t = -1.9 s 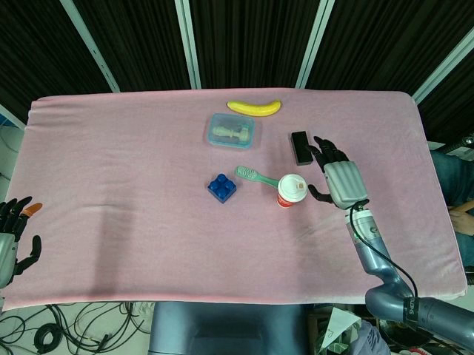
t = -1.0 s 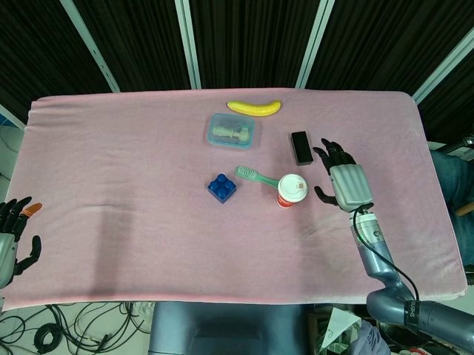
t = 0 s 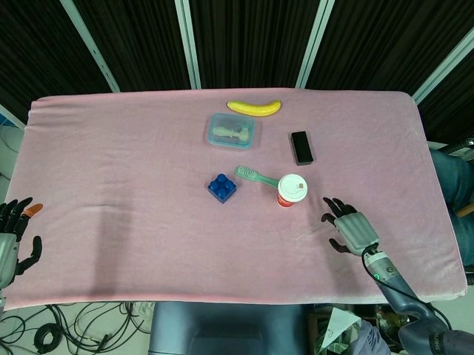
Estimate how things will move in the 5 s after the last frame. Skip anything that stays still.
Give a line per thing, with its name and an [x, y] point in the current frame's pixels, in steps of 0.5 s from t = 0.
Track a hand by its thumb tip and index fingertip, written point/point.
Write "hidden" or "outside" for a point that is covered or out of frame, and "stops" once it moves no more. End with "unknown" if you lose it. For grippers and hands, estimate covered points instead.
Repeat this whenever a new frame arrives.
clear plastic straw: [320, 228] [320, 228] [320, 228] [320, 228] [322, 228] [323, 229] [323, 229] [324, 229] [325, 231] [326, 229] [342, 216]
right robot hand: [330, 240]/[322, 220] [319, 240]/[312, 225] [310, 237]/[306, 225] [309, 238]/[305, 229] [309, 238]/[306, 231] [308, 238]/[306, 232] [307, 237]/[305, 231] [307, 236]/[305, 230] [306, 237]/[305, 231] [306, 234]/[306, 229] [318, 218]/[320, 212]

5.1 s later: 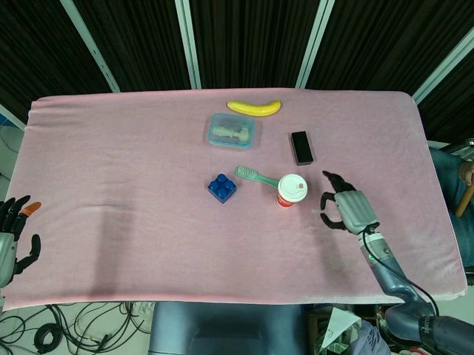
clear plastic straw: [346, 212] [350, 176] [330, 150] [318, 147] [315, 154] [312, 160] [310, 161] stops
right robot hand: [321, 214]/[323, 209] [337, 171]/[340, 165] [330, 137]/[335, 131] [321, 134]/[325, 128] [320, 141]/[321, 132] [315, 147]/[318, 138] [314, 149]/[316, 139] [315, 151]/[317, 141] [315, 151]/[317, 141] stops

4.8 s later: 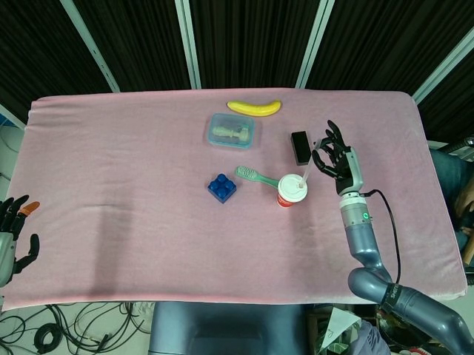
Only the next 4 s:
clear plastic straw: [310, 163] [309, 167] [308, 169] [306, 180] [301, 188] stops
right robot hand: [314, 152]/[315, 143] [313, 155]/[314, 146] [313, 158]/[313, 149] [312, 167]/[312, 158] [307, 179]/[307, 168] [304, 186]/[305, 175] [305, 188]/[308, 178] [308, 190]/[313, 180] [320, 191]/[325, 177]

